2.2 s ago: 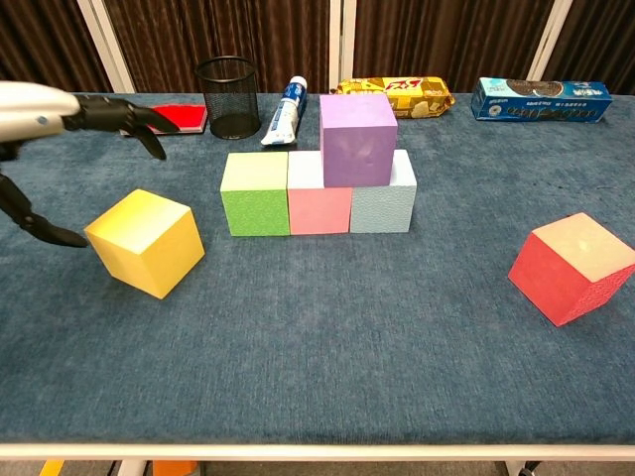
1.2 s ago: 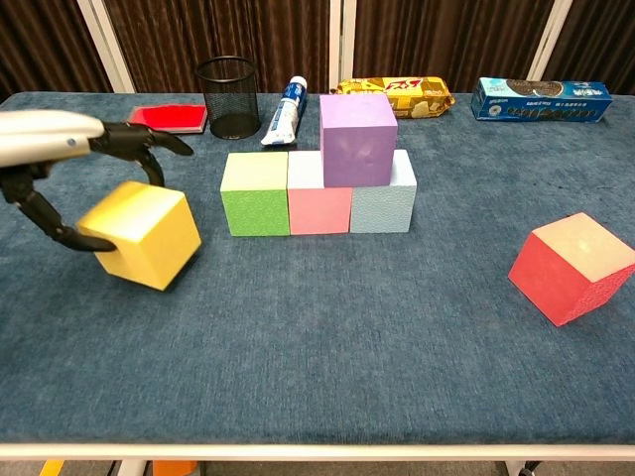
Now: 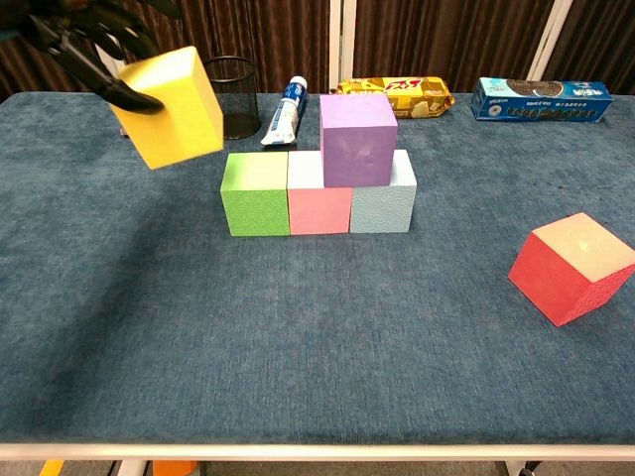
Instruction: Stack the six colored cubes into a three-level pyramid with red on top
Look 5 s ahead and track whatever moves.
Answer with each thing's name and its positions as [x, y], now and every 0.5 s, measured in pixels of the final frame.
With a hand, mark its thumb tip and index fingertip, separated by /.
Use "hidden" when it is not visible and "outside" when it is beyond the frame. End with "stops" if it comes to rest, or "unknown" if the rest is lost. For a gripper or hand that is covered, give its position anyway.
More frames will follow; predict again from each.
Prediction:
yellow cube: [168, 107] [196, 113] [233, 127] [248, 129] [262, 136] [272, 139] [272, 141] [277, 140] [280, 140] [284, 141] [285, 142]
left robot hand: [163, 106]/[180, 16] [196, 116]/[214, 24] [236, 129]/[252, 43] [252, 131]/[269, 46] [266, 139]/[282, 55] [277, 143]/[293, 60] [278, 145]/[294, 62] [283, 144]/[300, 60] [285, 145]/[304, 61] stops

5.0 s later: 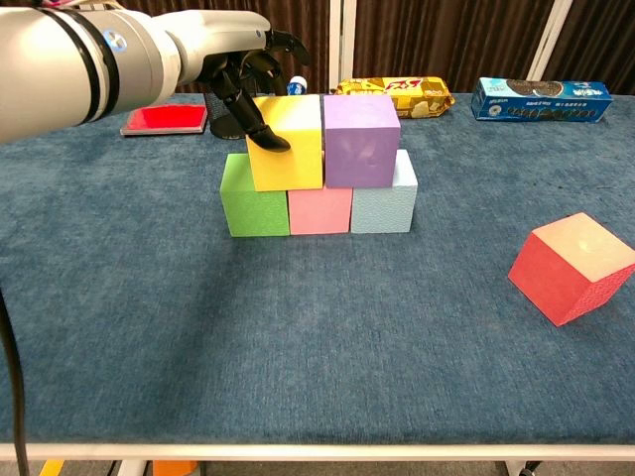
red cube: [573, 268] [573, 268] [573, 268] [573, 268] [573, 268] [573, 268] [573, 268] [573, 268] [573, 268] [573, 268] [564, 239]
left robot hand: [290, 147]/[307, 63] [290, 145]/[307, 61] [289, 146]/[307, 63] [291, 151]/[308, 70] [289, 155]/[309, 76] [280, 157]/[304, 77] [271, 156]/[298, 72] outside outside outside outside
right robot hand: outside outside outside outside outside outside outside [633, 228]/[553, 131] [628, 253]/[522, 154] [630, 285]/[506, 191] [614, 257]/[501, 160]

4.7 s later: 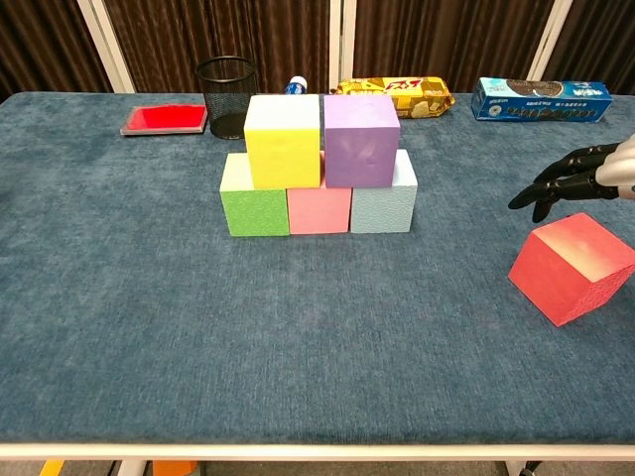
red cube: [573, 268] [559, 219] [528, 18] [365, 41] [335, 69] [325, 61] [319, 67] [320, 73] stops
right robot hand: [633, 296]/[509, 206] [600, 231]/[495, 129] [570, 1]/[471, 0] [380, 18]/[322, 0] [339, 59]/[301, 0] [329, 49]/[290, 0] [322, 55]/[282, 0] [324, 61]/[282, 0] [324, 69]/[282, 0] [329, 75]/[281, 3] [335, 80]/[280, 7]

